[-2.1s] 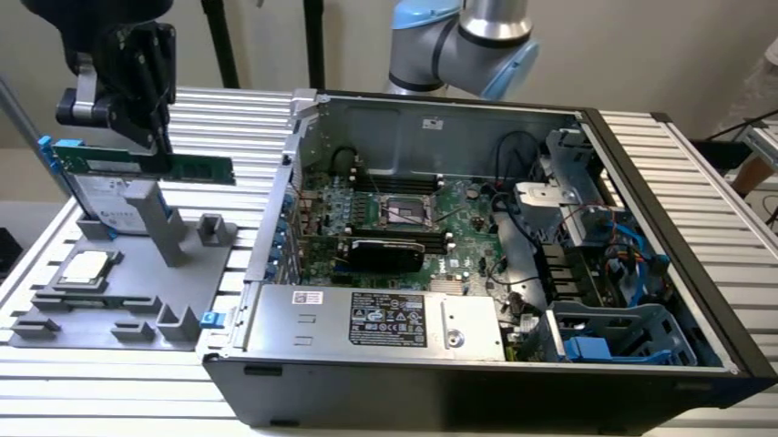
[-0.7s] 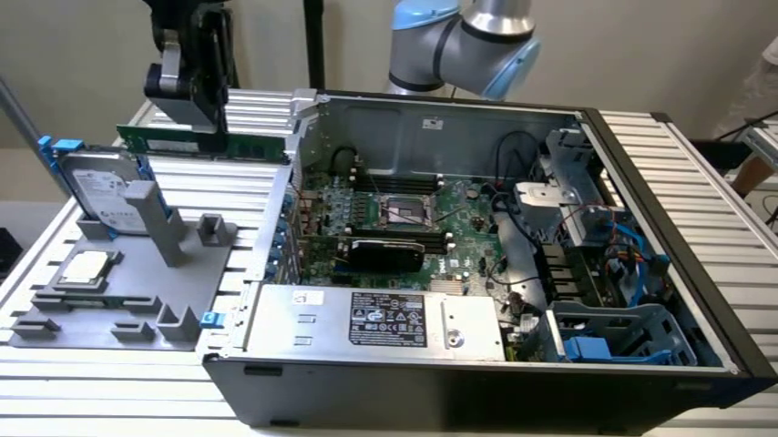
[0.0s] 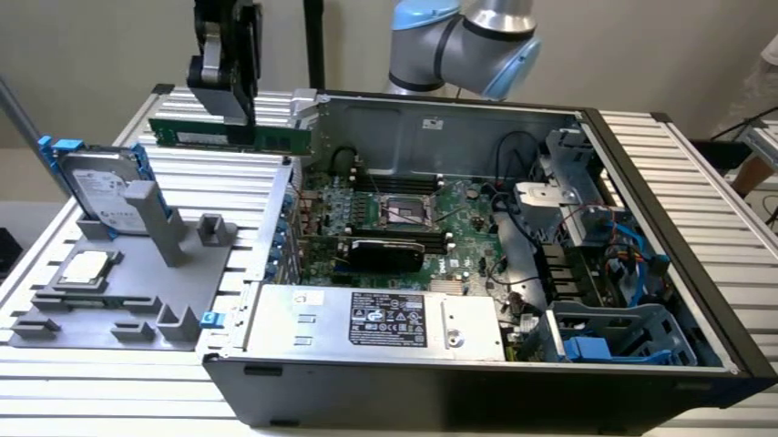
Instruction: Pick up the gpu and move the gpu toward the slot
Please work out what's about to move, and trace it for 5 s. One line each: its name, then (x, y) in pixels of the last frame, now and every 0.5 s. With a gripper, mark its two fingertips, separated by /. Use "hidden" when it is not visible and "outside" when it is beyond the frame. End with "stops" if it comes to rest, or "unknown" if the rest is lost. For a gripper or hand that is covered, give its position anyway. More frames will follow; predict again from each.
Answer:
green memory module: (230, 136) (251, 132) (274, 129) (298, 128) (323, 127) (346, 126) (367, 125) (388, 124) (406, 124) (415, 124) (422, 125)
gripper: (246, 136)/(245, 139) (266, 132)/(266, 135) (288, 129)/(287, 132) (312, 127)/(312, 130) (337, 127)/(337, 129) (363, 127)/(363, 129) (387, 126)/(387, 129) (404, 125)/(404, 128) (418, 124)/(418, 126) (426, 123)/(427, 125) (429, 127)/(430, 129)

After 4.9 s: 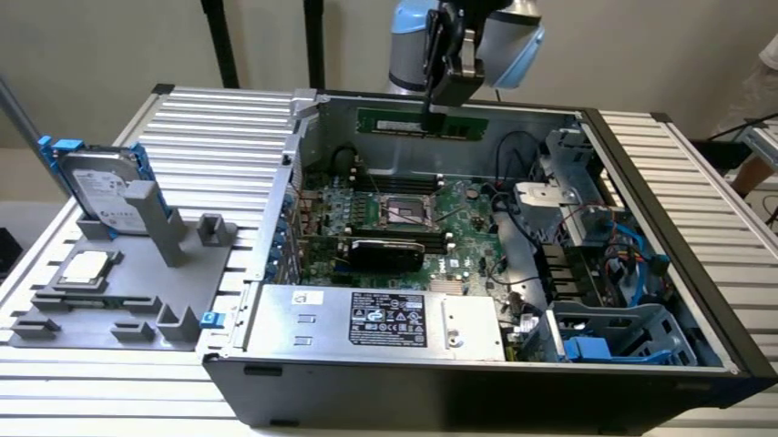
green memory module: (422, 124) (421, 131) (421, 136) (422, 139) (421, 142) (421, 147) (420, 150) (419, 155) (418, 160) stops
gripper: (429, 125)/(430, 127) (428, 132)/(429, 134) (428, 137)/(428, 139) (428, 139)/(428, 141) (427, 143)/(428, 145) (427, 148)/(427, 150) (426, 152)/(427, 154) (426, 157)/(426, 159) stops

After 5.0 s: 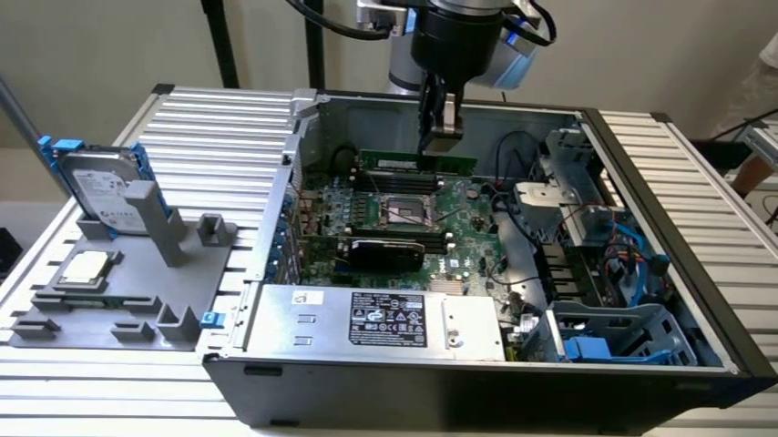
green memory module: (417, 163) (416, 162) (415, 163) (414, 168) (413, 173) (412, 177) (411, 183) (410, 188) (408, 193) (406, 198) (404, 203)
gripper: (424, 163)/(424, 165) (423, 161)/(424, 163) (422, 163)/(422, 165) (421, 167)/(421, 170) (420, 173)/(420, 175) (419, 179)/(419, 181) (418, 184)/(418, 186) (416, 189)/(416, 192) (414, 195)/(415, 197) (413, 200)/(413, 202) (411, 205)/(412, 206)

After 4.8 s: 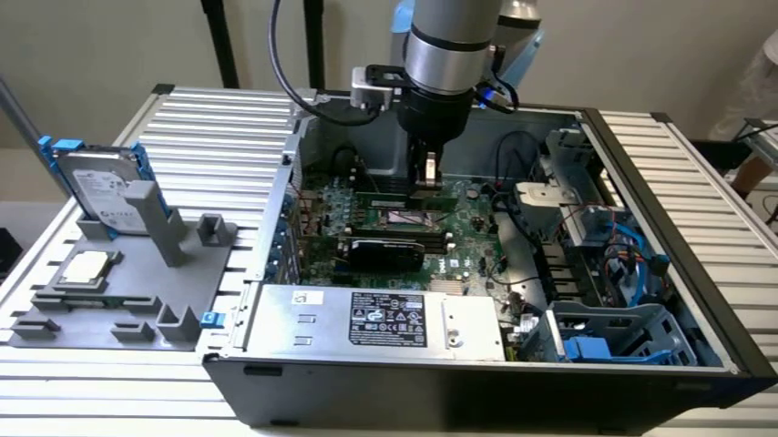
green memory module: (405, 202) (404, 206) (403, 210) (402, 215) (402, 220) stops
gripper: (412, 203)/(412, 205) (411, 207)/(411, 209) (410, 212)/(410, 214) (409, 217)/(409, 219) (408, 221)/(408, 223) stops

